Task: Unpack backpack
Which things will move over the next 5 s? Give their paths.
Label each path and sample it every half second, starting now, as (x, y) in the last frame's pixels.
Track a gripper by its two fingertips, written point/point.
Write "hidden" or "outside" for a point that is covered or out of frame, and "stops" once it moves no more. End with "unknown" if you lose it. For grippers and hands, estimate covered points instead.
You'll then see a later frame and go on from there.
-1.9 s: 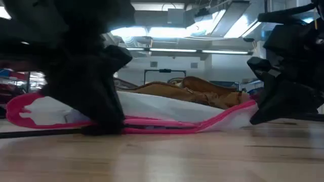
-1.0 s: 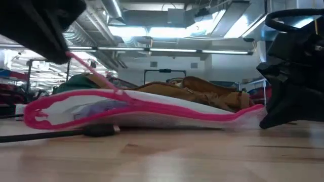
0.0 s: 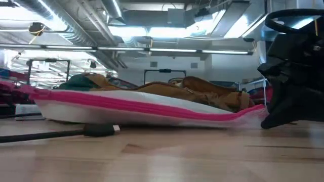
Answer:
white mesh pouch with pink zipper: (142, 109) (140, 110) (133, 115) (129, 114) (128, 113) (128, 113) (128, 113) (132, 113) (135, 113) stops
left gripper: outside outside outside (52, 67)/(65, 58) (78, 88)/(92, 78) (94, 99)/(111, 93) (118, 53)/(124, 51) (113, 64)/(118, 62) (107, 75)/(111, 73) (111, 74)/(115, 72) (114, 73)/(118, 70)
right gripper: (263, 128)/(263, 123) (263, 128)/(263, 123) (262, 127)/(262, 122) (258, 120)/(258, 115) (256, 113)/(256, 109) (257, 113)/(256, 108) (255, 110)/(254, 105) (248, 100)/(247, 95) (241, 89)/(239, 85) (238, 85)/(236, 80) (237, 85)/(234, 79)

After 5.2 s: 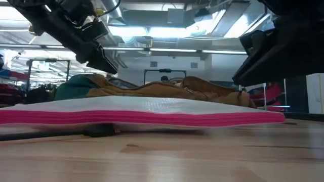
brown and teal backpack: (154, 99) (154, 99) (154, 99) (153, 100) (152, 99) (152, 100) (152, 100) (152, 100) (151, 100) (148, 100) (144, 100)
black USB cable: (61, 134) (61, 134) (61, 134) (61, 134) (61, 134) (61, 134) (61, 134) (61, 134) (61, 134) (62, 135) (66, 139)
left gripper: (113, 75)/(117, 71) (111, 77)/(113, 75) (110, 84)/(113, 82) (99, 99)/(106, 98) (107, 81)/(114, 76) (105, 100)/(111, 98) (106, 103)/(112, 102) (105, 103)/(112, 102) (102, 102)/(108, 101) (99, 102)/(105, 101) (93, 102)/(99, 101)
right gripper: (236, 84)/(233, 79) (236, 84)/(233, 79) (235, 84)/(232, 78) (234, 84)/(231, 78) (233, 84)/(230, 78) (232, 82)/(230, 77) (227, 68)/(224, 63) (220, 59)/(218, 54) (210, 60)/(208, 54) (210, 61)/(208, 55) (189, 73)/(185, 66)

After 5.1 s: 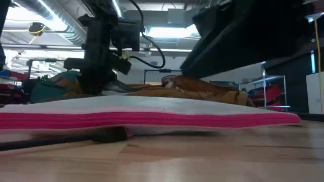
white mesh pouch with pink zipper: (143, 115) (143, 115) (142, 115) (142, 115) (137, 105) (153, 78) (184, 51) (183, 36) (176, 26) (175, 23) (168, 33)
brown and teal backpack: (143, 100) (143, 100) (143, 100) (143, 100) (143, 100) (144, 97) (144, 87) (135, 76) (131, 77) (134, 82) (133, 83)
black USB cable: (66, 140) (66, 140) (66, 140) (66, 140) (66, 140) (66, 141) (69, 146) (71, 150) stops
teal-edged tablet: hidden hidden hidden hidden hidden hidden (101, 121) (82, 126) (67, 129) (65, 129) (64, 129)
left gripper: (92, 102)/(98, 101) (92, 102)/(98, 101) (92, 102)/(98, 101) (92, 102)/(98, 101) (93, 102)/(98, 101) (95, 95)/(100, 93) (103, 66)/(108, 63) (104, 41)/(109, 37) (96, 41)/(102, 37) (87, 53)/(93, 49) (83, 55)/(89, 50)
right gripper: (184, 75)/(181, 68) (173, 68)/(168, 60) (175, 99)/(168, 79) (176, 130)/(169, 97) (178, 105)/(176, 87) (196, 54)/(198, 46) outside outside outside outside outside

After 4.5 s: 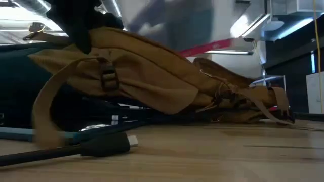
white mesh pouch with pink zipper: (175, 23) (168, 33) (161, 43) (148, 43) (134, 42) (119, 41) (121, 56) (127, 61) (134, 62) (121, 63) (119, 64)
brown and teal backpack: (134, 82) (133, 83) (133, 85) (133, 87) (134, 89) (134, 91) (134, 92) (134, 91) (132, 91) (123, 91) (122, 92)
left gripper: (87, 53)/(93, 49) (83, 55)/(89, 50) (79, 57)/(86, 52) (75, 45)/(85, 41) (71, 30)/(86, 26) (67, 16)/(86, 11) (84, 32)/(98, 25) (102, 48)/(107, 41) (110, 53)/(111, 49) (95, 51)/(97, 47) (92, 50)/(94, 47)
right gripper: outside outside (154, 18)/(158, 14) (148, 18)/(152, 14) (141, 17)/(144, 13) (133, 16)/(137, 12) (135, 40)/(138, 36) (140, 44)/(143, 40) (157, 44)/(160, 40) (190, 46)/(191, 43) (175, 43)/(175, 40)

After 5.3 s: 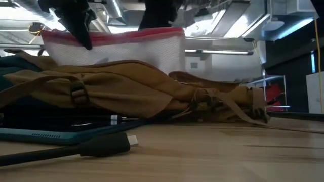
white mesh pouch with pink zipper: (116, 64) (116, 67) (117, 65) (118, 65) (119, 65) (121, 64) (125, 59) (125, 53) (123, 55) stops
left gripper: (90, 50)/(92, 46) (90, 50)/(92, 47) (91, 50)/(93, 46) (92, 50)/(94, 46) (93, 49)/(95, 46) (96, 49)/(98, 45) (100, 49)/(102, 46) (98, 50)/(100, 47) (96, 52)/(98, 49) stops
right gripper: (142, 43)/(148, 41) (184, 63)/(186, 61) (210, 65)/(207, 62) (210, 75)/(210, 73) (209, 84)/(213, 84) (199, 67)/(206, 69) (184, 28)/(191, 29) (180, 0)/(186, 0) outside (198, 32)/(209, 31) (204, 48)/(220, 46)

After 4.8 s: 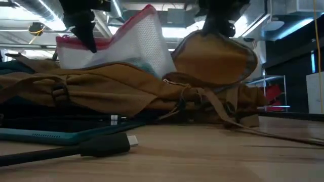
white mesh pouch with pink zipper: (121, 56) (121, 56) (127, 50) (133, 46) (139, 47) (139, 52) (133, 58) (127, 57) (124, 59) (129, 74) (127, 69)
brown and teal backpack: (121, 89) (121, 90) (128, 90) (137, 90) (144, 90) (145, 92) (147, 95) (147, 95) (149, 96) (152, 98) (147, 98)
left gripper: (94, 53)/(96, 50) (94, 53)/(96, 50) (101, 51)/(103, 48) (110, 51)/(112, 48) (120, 48)/(122, 45) (124, 50)/(126, 47) (124, 61)/(128, 57) (123, 40)/(132, 32) (126, 31)/(138, 22) (143, 60)/(151, 56) (137, 47)/(160, 41)
right gripper: (204, 37)/(223, 39) (205, 71)/(213, 63) outside outside outside outside outside outside outside outside outside

